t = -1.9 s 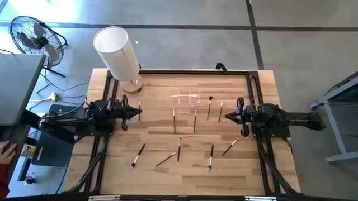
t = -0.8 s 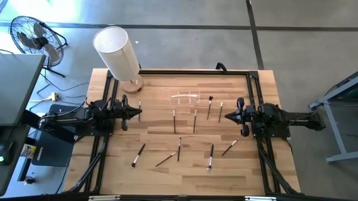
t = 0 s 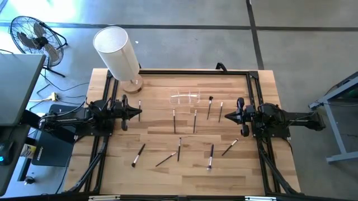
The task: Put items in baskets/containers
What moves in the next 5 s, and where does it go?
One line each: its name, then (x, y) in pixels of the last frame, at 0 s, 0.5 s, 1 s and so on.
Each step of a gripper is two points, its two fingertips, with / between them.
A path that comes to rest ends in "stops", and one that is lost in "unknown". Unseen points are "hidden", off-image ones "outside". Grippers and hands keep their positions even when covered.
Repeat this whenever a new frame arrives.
thin black makeup brush: (139, 111) (139, 111) (139, 111) (139, 111) (139, 111) (139, 111) (139, 111) (139, 111) (140, 111) (142, 111) (153, 108)
robot's left gripper: (142, 111)/(142, 112) (142, 111)/(142, 112) (143, 105)/(143, 105) (147, 91)/(147, 91) (144, 101)/(144, 101) (136, 101)/(140, 102) (137, 99)/(141, 99) (138, 100)/(142, 100) (140, 100)/(141, 100) (141, 101)/(141, 101) (154, 94)/(155, 94)

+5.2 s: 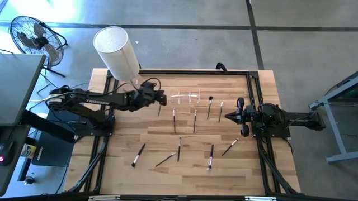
thin black makeup brush: (161, 106) (170, 91) (174, 85) (175, 87) (175, 91) (175, 95) stops
robot's left gripper: (164, 91)/(164, 91) (174, 79)/(174, 79) (176, 73)/(176, 73) (178, 77)/(178, 77) (178, 78)/(178, 78) (178, 79)/(180, 81) (178, 79)/(179, 82) (179, 92)/(181, 96) (172, 102)/(175, 105) (164, 111)/(164, 112) (165, 115)/(165, 115)

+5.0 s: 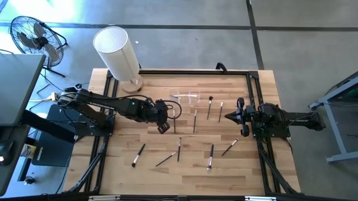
robot's left gripper: (165, 115)/(165, 115) (159, 122)/(159, 122) (151, 125)/(151, 125) (142, 120)/(142, 120) stops
robot's right gripper: (225, 116)/(225, 116) (226, 113)/(226, 113) (219, 101)/(219, 101) (227, 98)/(227, 98) (227, 100)/(227, 100) (224, 100)/(224, 100) (224, 99)/(224, 99) (222, 99)/(226, 99) (222, 100)/(225, 100) (222, 103)/(225, 103) (223, 104)/(223, 104)

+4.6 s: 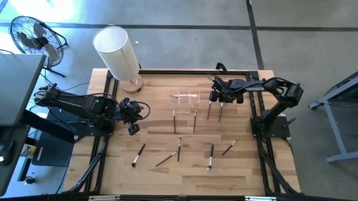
slim makeup brush with silver ferrule: (221, 112) (219, 105) (217, 99) (211, 92) (198, 90) (194, 92) stops
robot's left gripper: (142, 118)/(142, 118) (142, 117)/(142, 117) (142, 117)/(142, 117) (143, 116)/(143, 116) (143, 116)/(143, 116) (143, 113)/(143, 113) (144, 109)/(144, 109) (148, 115)/(149, 119) (145, 130)/(148, 133) (135, 157)/(138, 160) (132, 164)/(136, 166)
robot's right gripper: (223, 104)/(224, 104) (223, 102)/(223, 102) (222, 91)/(222, 91) (211, 78)/(211, 78) (196, 74)/(196, 74) (193, 82)/(194, 82) (200, 88)/(202, 87) (212, 112)/(212, 112) (216, 121)/(216, 121) (212, 122)/(212, 122) (209, 122)/(209, 122)

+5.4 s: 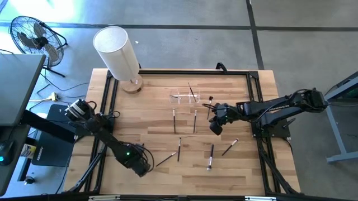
large fluffy makeup brush: (138, 156) (154, 148) (171, 134) (185, 122) (185, 125) (188, 125) (194, 123) (197, 116) (189, 99) (182, 85) (181, 88)
robot's left gripper: (132, 167)/(134, 168) (150, 161)/(150, 161) (171, 143)/(171, 143) (180, 133)/(180, 133) (181, 135)/(181, 135) (182, 133)/(184, 134) (180, 123)/(182, 125) (161, 115)/(162, 117) (155, 117)/(155, 117) stops
robot's right gripper: (209, 122)/(209, 121) (202, 127)/(202, 126) (196, 121)/(196, 120) (189, 122)/(188, 118) (186, 120)/(185, 117) (187, 121)/(186, 120) (195, 122)/(195, 121) (196, 127)/(196, 127) (184, 95)/(184, 95) (174, 88)/(175, 87) (177, 90)/(178, 88)

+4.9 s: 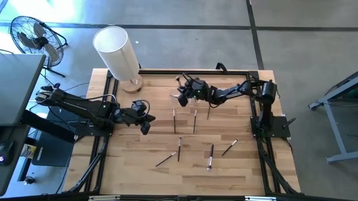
large fluffy makeup brush: (181, 88) (180, 87) (178, 87) (176, 84) (183, 94) (182, 104) (182, 104) (182, 104) (181, 105) stops
robot's left gripper: (155, 118)/(155, 118) (155, 118)/(155, 118) (155, 120)/(156, 120) (156, 118)/(156, 118) (163, 104)/(164, 108) (170, 101)/(172, 109) (180, 100)/(181, 108) (181, 102)/(181, 103) (181, 102)/(181, 103) (181, 105)/(181, 106) (181, 105)/(182, 106)
robot's right gripper: (177, 89)/(178, 88) (177, 90)/(178, 89) (176, 89)/(176, 88) (173, 85)/(173, 84) (181, 97)/(182, 95) (180, 108)/(180, 106) (179, 107)/(179, 106) (179, 108)/(179, 106) (180, 108)/(180, 104) (182, 112)/(183, 105) (182, 113)/(183, 106)

